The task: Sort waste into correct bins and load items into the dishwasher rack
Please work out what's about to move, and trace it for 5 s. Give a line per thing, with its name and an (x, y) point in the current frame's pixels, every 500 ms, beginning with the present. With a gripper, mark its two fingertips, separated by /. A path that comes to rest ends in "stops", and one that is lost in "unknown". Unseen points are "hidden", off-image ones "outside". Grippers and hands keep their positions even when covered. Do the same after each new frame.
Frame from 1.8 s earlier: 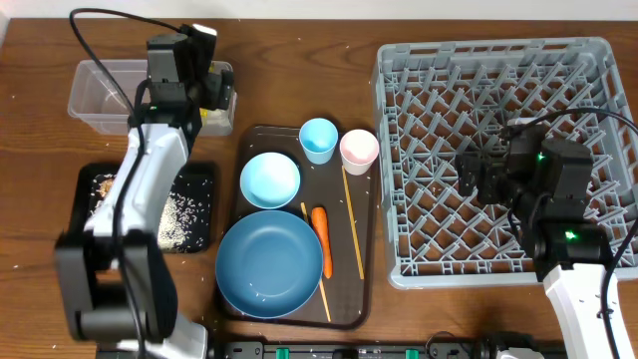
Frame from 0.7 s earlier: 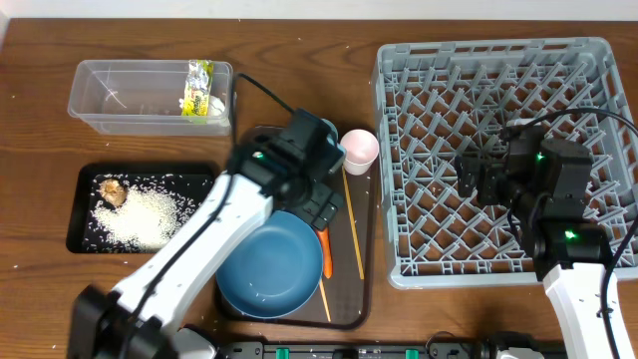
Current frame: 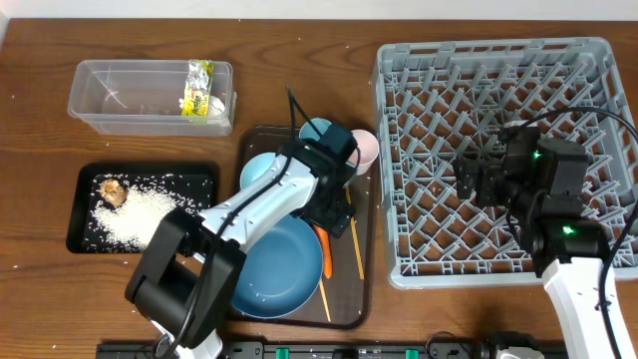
orange carrot: (322, 240) (322, 240) (324, 244) (324, 242) (326, 242) (328, 246) (328, 247) (330, 247) (318, 232) (273, 174) (175, 161)
large dark blue plate: (269, 264) (269, 264) (269, 264) (258, 262) (251, 260) stops
wooden chopstick: (316, 262) (316, 262) (315, 262) (307, 257) (302, 254) stops
robot's left gripper: (307, 205)/(342, 228) (309, 210)/(343, 233) (318, 220)/(333, 231) (325, 229)/(331, 234) (337, 208)/(342, 212) (317, 225)/(339, 241) (330, 236)/(348, 255) (334, 245)/(336, 248) (343, 225)/(347, 229) (268, 156)/(274, 158) (159, 161)/(165, 158)

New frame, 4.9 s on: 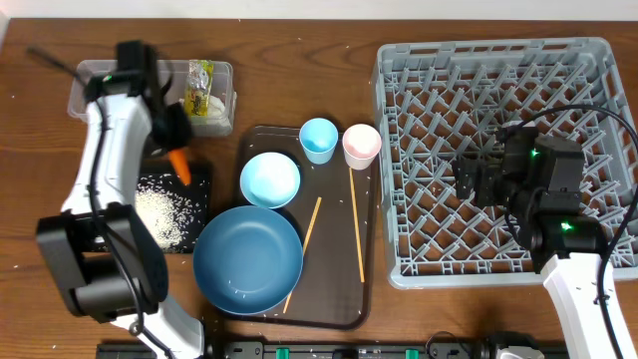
orange carrot: (175, 156) (173, 182) (174, 187) (171, 185) stops
robot's left gripper: (169, 149)/(175, 146) (151, 189)/(162, 180) (141, 192)/(167, 169) (207, 135)/(242, 132) (279, 162)/(309, 177) (277, 163)/(306, 178) (271, 131)/(306, 147) (294, 122)/(325, 141) (320, 139)/(343, 164) (327, 154)/(328, 155) (317, 120)/(318, 120)
robot's right gripper: (455, 163)/(505, 161) (455, 163)/(505, 161) (455, 163)/(505, 160) (455, 162)/(505, 160) (455, 162)/(505, 160) (455, 161)/(505, 159) (431, 138)/(478, 129) (420, 129)/(469, 116) (427, 137)/(478, 128) (429, 139)/(480, 130) (419, 145)/(467, 130)

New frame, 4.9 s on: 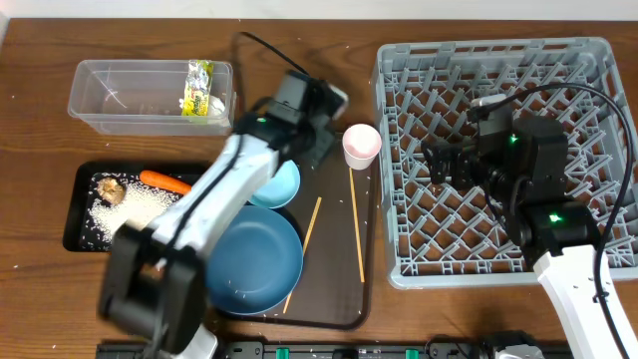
light blue cup: hidden hidden (319, 105) (337, 114) (355, 120) (371, 112) (386, 103) (402, 93) (417, 77) (433, 60) (422, 71)
robot's left gripper: (320, 132)/(321, 132) (319, 114)/(320, 115) (324, 112)/(324, 112) (345, 126)/(345, 127) (355, 133)/(355, 134) (355, 128)/(355, 140) (348, 117)/(349, 130) (317, 116)/(329, 122) (292, 114)/(308, 119) (287, 123)/(304, 126) (288, 128)/(304, 131)
robot's right gripper: (423, 144)/(472, 132) (385, 136)/(419, 107) (369, 145)/(379, 104) (352, 149)/(360, 107) (353, 140)/(358, 115) (355, 138)/(359, 115) (374, 127)/(380, 105) (410, 103)/(419, 90) (421, 94)/(437, 91) (426, 71)/(453, 68) (416, 86)/(441, 85)

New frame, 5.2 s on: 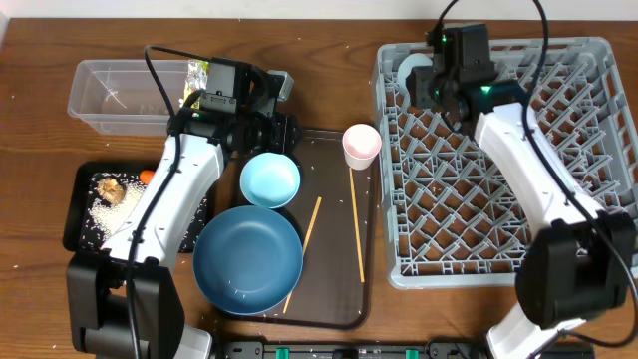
light blue cup: (418, 76) (411, 83) (407, 100) stops
pink cup: (362, 147) (362, 147) (362, 147) (362, 147) (362, 146) (363, 145) (362, 147) (352, 148) (343, 135) (334, 108) (344, 106)
robot's left gripper: (288, 128)/(304, 131) (288, 128)/(304, 131) (288, 129)/(304, 132) (292, 133)/(308, 137) (332, 149)/(348, 158) (331, 148)/(348, 155) (327, 134)/(346, 136) (336, 143)/(340, 143) (330, 140)/(331, 139) (319, 106)/(320, 106) (330, 100)/(330, 100)
robot's right gripper: (411, 81)/(436, 80) (406, 85)/(430, 84) (392, 78)/(436, 77) (387, 62)/(433, 60) (389, 86)/(435, 84) (391, 87)/(437, 86) (391, 88)/(437, 87) (391, 91)/(437, 90) (389, 92)/(432, 92) (365, 96)/(386, 85) (359, 103)/(366, 87)

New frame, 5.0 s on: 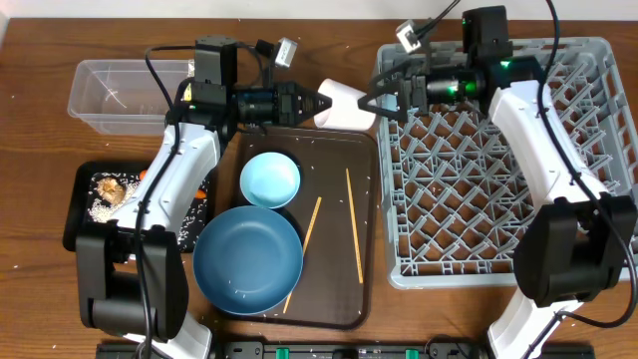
pink cup: (344, 106) (345, 96) (343, 94) (340, 93) (339, 93) (335, 94) (336, 94) (372, 71) (408, 65) (442, 66) (476, 67)
robot's left gripper: (330, 100)/(330, 100) (330, 92)/(330, 92) (328, 92)/(329, 92) (328, 92)/(328, 92) (328, 93)/(328, 93) (327, 93)/(328, 93) (333, 96)/(341, 97) (331, 94)/(339, 95) (325, 106)/(336, 105) (296, 123)/(313, 120) (285, 128)/(304, 125)
robot's right gripper: (359, 103)/(366, 87) (352, 110)/(355, 97) (354, 107)/(353, 96) (353, 104)/(351, 90) (350, 105)/(347, 88) (345, 104)/(342, 89) (340, 107)/(336, 92) (381, 79)/(384, 68) (419, 79)/(435, 81) (468, 66)/(492, 69) (471, 73)/(495, 76)

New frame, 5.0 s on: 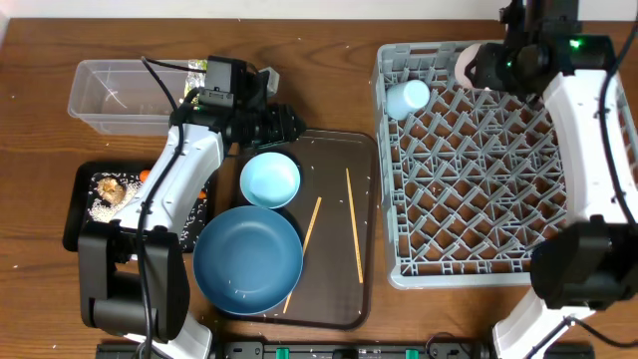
pink cup: (476, 67) (470, 76) (465, 86) (460, 96) hidden hidden (460, 96) stops
small light blue bowl: (270, 181) (270, 181) (270, 181) (270, 181) (270, 181) (270, 181) (270, 181) (270, 181) (290, 148) (383, 87) hidden
robot's left gripper: (285, 128)/(304, 125) (282, 130)/(301, 126) (282, 132)/(301, 128) (281, 137)/(300, 135) (243, 142)/(269, 141) (240, 169)/(266, 168) (226, 168)/(251, 163) (226, 168)/(251, 163) (224, 166)/(253, 160) (217, 162)/(262, 153) (217, 159)/(262, 151)
robot's right gripper: (471, 73)/(495, 76) (459, 89)/(481, 92) (442, 77)/(486, 84) (427, 70)/(471, 76) (350, 103)/(392, 94) (336, 102)/(377, 93) (275, 163)/(300, 155) (279, 168)/(297, 163) (303, 154)/(303, 154) (414, 63)/(414, 63) (592, 40)/(592, 40)

